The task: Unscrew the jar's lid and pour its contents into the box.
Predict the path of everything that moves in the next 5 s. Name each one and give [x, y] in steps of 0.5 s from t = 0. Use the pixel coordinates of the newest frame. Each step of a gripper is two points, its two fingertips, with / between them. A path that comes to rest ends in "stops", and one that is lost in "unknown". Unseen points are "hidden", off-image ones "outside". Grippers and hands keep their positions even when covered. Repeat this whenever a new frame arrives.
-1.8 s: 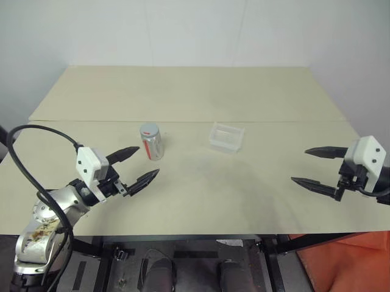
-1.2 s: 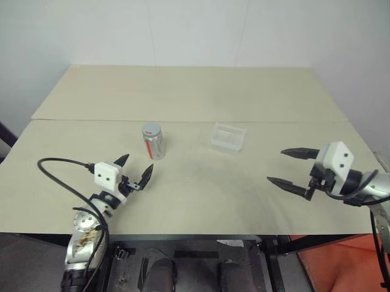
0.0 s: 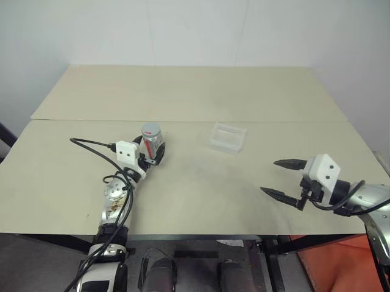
silver jar with red stripe: [154, 143] [155, 142] [156, 141] [171, 145] [190, 150] [197, 153] [199, 154] [199, 154] [199, 154] [200, 155] [202, 164]
gray lid with red mark: [151, 130] [152, 129] [152, 128] [168, 131] [189, 137] [197, 140] [200, 141] [200, 141] [200, 141] [200, 143] [202, 151]
left gripper: [143, 135]/[165, 142] [147, 138]/[170, 144] [149, 139]/[167, 142] [164, 142]/[180, 147] [183, 147]/[198, 157] [190, 150]/[204, 161] [192, 151]/[207, 161] [192, 151]/[207, 161] [192, 150]/[206, 161] [192, 151]/[207, 163] [196, 158]/[212, 171]
right gripper: [273, 162]/[260, 187] [274, 164]/[260, 188] [276, 162]/[261, 186] [245, 140]/[227, 161] [211, 127]/[190, 146] [200, 128]/[182, 146] [198, 128]/[183, 144] [203, 127]/[183, 147] [202, 129]/[185, 145] [201, 132]/[187, 148] [197, 141]/[193, 161]

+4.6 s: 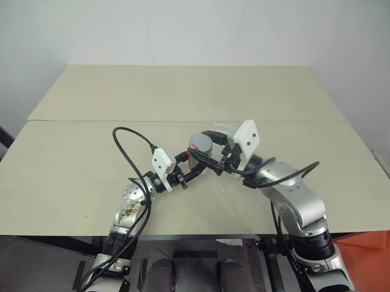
silver jar with red stripe: [200, 156] [203, 166] [203, 169] [201, 165] [198, 162] [195, 158] [194, 156] [196, 155] [197, 156] [200, 160] [202, 165]
gray lid with red mark: [200, 144] [203, 153] [203, 156] [200, 152] [198, 150] [195, 147] [194, 144] [196, 143] [197, 144] [200, 148] [202, 153]
left gripper: [193, 151]/[207, 163] [197, 160]/[213, 173] [197, 163]/[213, 175] [194, 160]/[210, 172] [191, 157]/[208, 167] [189, 153]/[204, 165] [188, 151]/[202, 163] [189, 150]/[203, 162] [190, 151]/[204, 164] [193, 155]/[208, 167] [196, 159]/[212, 171]
right gripper: [201, 132]/[187, 148] [195, 143]/[195, 164] [193, 146]/[198, 168] [202, 141]/[206, 171] [222, 128]/[217, 158] [205, 131]/[186, 156] [202, 128]/[179, 147] [200, 129]/[180, 144] [198, 132]/[182, 146] [195, 137]/[188, 157] [191, 142]/[196, 165]

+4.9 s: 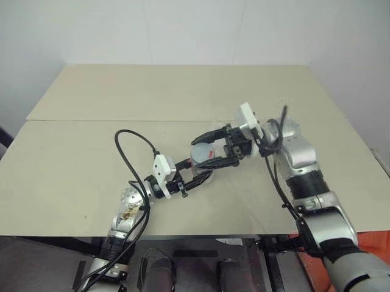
right gripper: [191, 144]/[195, 165] [193, 134]/[199, 161] [201, 118]/[203, 150] [199, 122]/[191, 151] [196, 126]/[179, 152] [207, 129]/[189, 154] [217, 129]/[200, 157] [199, 127]/[182, 154] [200, 129]/[184, 153] [205, 128]/[189, 155] [200, 128]/[185, 158]

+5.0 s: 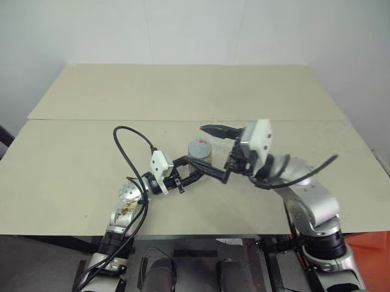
right gripper: [200, 128]/[185, 158] [205, 131]/[190, 159] [211, 134]/[195, 161] [216, 134]/[200, 161] [211, 130]/[194, 156] [202, 128]/[185, 152] [212, 130]/[194, 153] [218, 128]/[200, 151] [208, 123]/[190, 148] [213, 127]/[195, 152] [217, 132]/[199, 155]

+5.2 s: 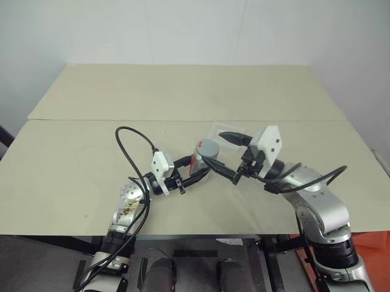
silver jar with red stripe: [203, 161] [202, 160] [202, 160] [202, 159] [202, 159] [202, 159] [204, 164] [206, 171] [205, 168] [194, 153] [180, 146]
gray lid with red mark: [207, 149] [205, 149] [205, 148] [205, 147] [205, 147] [205, 147] [207, 147] [211, 147] [224, 138] [265, 162] [276, 187]
left gripper: [196, 156]/[211, 168] [195, 155]/[210, 167] [194, 155]/[209, 167] [194, 155]/[209, 166] [195, 155]/[209, 166] [195, 155]/[210, 167] [196, 159]/[211, 172] [199, 166]/[213, 180] [198, 163]/[212, 177] [186, 150]/[202, 160] [172, 144]/[189, 153]
right gripper: [219, 134]/[201, 157] [226, 136]/[208, 158] [236, 137]/[218, 159] [218, 134]/[201, 158] [207, 132]/[189, 152] [205, 134]/[190, 152] [205, 134]/[194, 151] [206, 134]/[200, 152] [220, 127]/[213, 142] [265, 154]/[252, 162] [279, 179]/[264, 188]

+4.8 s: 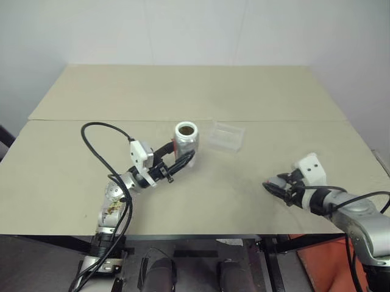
silver jar with red stripe: [186, 144] [171, 149] [184, 127] [208, 108] [224, 108] [221, 101] [205, 90] [184, 111] [171, 130] stops
gray lid with red mark: [277, 184] [274, 193] [275, 197] stops
left gripper: [178, 142]/[195, 151] [164, 146]/[180, 155] [176, 124]/[190, 134] [201, 106]/[212, 113] [220, 102]/[231, 106] [217, 97]/[228, 100] [199, 91]/[211, 95] [176, 113]/[190, 115] [164, 132]/[180, 134] [146, 137]/[169, 143] [121, 136]/[146, 150]
right gripper: [276, 176]/[263, 184] [283, 183]/[265, 195] [280, 171]/[258, 184] [279, 159]/[254, 171] [286, 158]/[260, 170] [290, 155]/[262, 166] [290, 151]/[262, 162] [283, 147]/[257, 158] [277, 144]/[252, 157] [278, 146]/[254, 160] [288, 150]/[267, 170]

